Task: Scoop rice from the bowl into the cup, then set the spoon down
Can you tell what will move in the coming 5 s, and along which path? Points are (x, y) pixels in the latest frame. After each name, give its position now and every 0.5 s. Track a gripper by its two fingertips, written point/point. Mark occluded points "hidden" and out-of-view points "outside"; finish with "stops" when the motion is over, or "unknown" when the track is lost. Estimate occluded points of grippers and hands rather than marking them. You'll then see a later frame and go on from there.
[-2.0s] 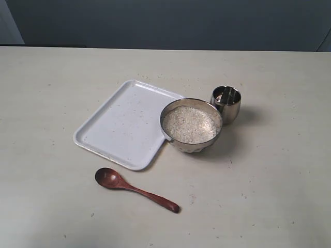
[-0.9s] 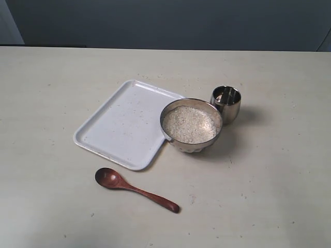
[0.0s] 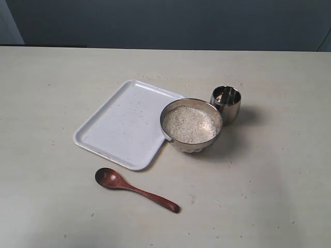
robot's right gripper: outside (181, 100)/(194, 90) (147, 181)/(157, 164) (149, 209)/(157, 190) (150, 214)/(159, 196) (149, 214)/(158, 196) (149, 213)/(157, 195) (148, 216)/(157, 199) (150, 221)/(158, 203) (150, 218)/(159, 200) (154, 217)/(162, 199)

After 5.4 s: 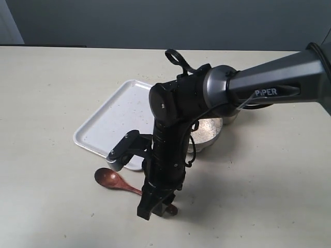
red-brown wooden spoon: (135, 191) (159, 163) (183, 135) (207, 107) (233, 92) (237, 107) (237, 108) (231, 112) (227, 116) (222, 117) (217, 117)
robot's right gripper: (154, 220)/(163, 203) (157, 219)/(162, 210) (156, 183)/(161, 174) (225, 125)/(230, 116) (253, 109)/(257, 99) (260, 121)/(263, 112) (262, 120)/(264, 110) (254, 121)/(254, 111) (254, 123)/(254, 113) (247, 123)/(246, 113) (232, 124)/(231, 115)

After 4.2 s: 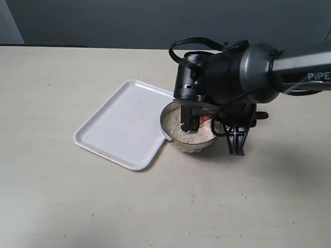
red-brown wooden spoon: (226, 118) (220, 117) (214, 116) (208, 116) (211, 116) (214, 116) (214, 121) (217, 131) (213, 133) (208, 134) (209, 133)
robot's right gripper: (251, 122)/(251, 113) (247, 124)/(246, 115) (231, 124)/(231, 115) (232, 120)/(232, 111) (233, 116)/(233, 107) (241, 118)/(240, 109) (239, 128)/(239, 119) (242, 138)/(241, 129) (241, 142)/(240, 133) (232, 144)/(232, 135) (235, 142)/(235, 133)

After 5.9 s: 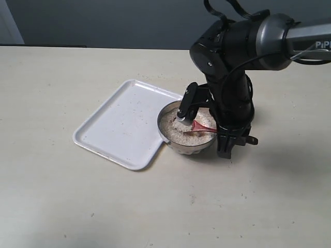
red-brown wooden spoon: (214, 131) (213, 129) (212, 129) (221, 120) (227, 117) (230, 115) (231, 115) (232, 115) (238, 113) (241, 112) (242, 112)
robot's right gripper: (241, 146)/(243, 137) (239, 144)/(241, 136) (238, 145)/(240, 137) (246, 138)/(249, 130) (251, 136)/(254, 129) (254, 135)/(257, 127) (256, 134)/(259, 126) (256, 134)/(259, 126) (266, 131)/(269, 124) stops

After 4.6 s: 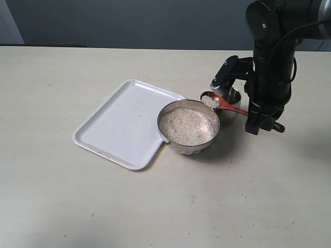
red-brown wooden spoon: (242, 112) (242, 112) (245, 107) (247, 102) (251, 99) (258, 98) (260, 98) (261, 98) stops
robot's right gripper: (266, 131)/(270, 124) (267, 131)/(270, 124) (275, 129)/(279, 122) (266, 119)/(271, 113) (275, 119)/(280, 113) (278, 119)/(283, 114) (282, 120)/(287, 115) (281, 120)/(286, 114) (283, 118)/(289, 112) (282, 116)/(287, 109) (285, 115)/(290, 108)

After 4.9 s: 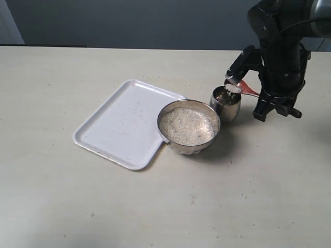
red-brown wooden spoon: (262, 97) (260, 93) (260, 91) (262, 92) (267, 95) (261, 94) (259, 90) (259, 89) (260, 88) stops
robot's right gripper: (284, 115)/(289, 108) (281, 112)/(286, 104) (283, 110)/(287, 103) (283, 109)/(288, 102) (291, 113)/(296, 106) (285, 111)/(289, 103) (283, 106)/(287, 98) (283, 105)/(287, 97) (284, 104)/(288, 95) (285, 102)/(289, 93) (286, 101)/(290, 92)

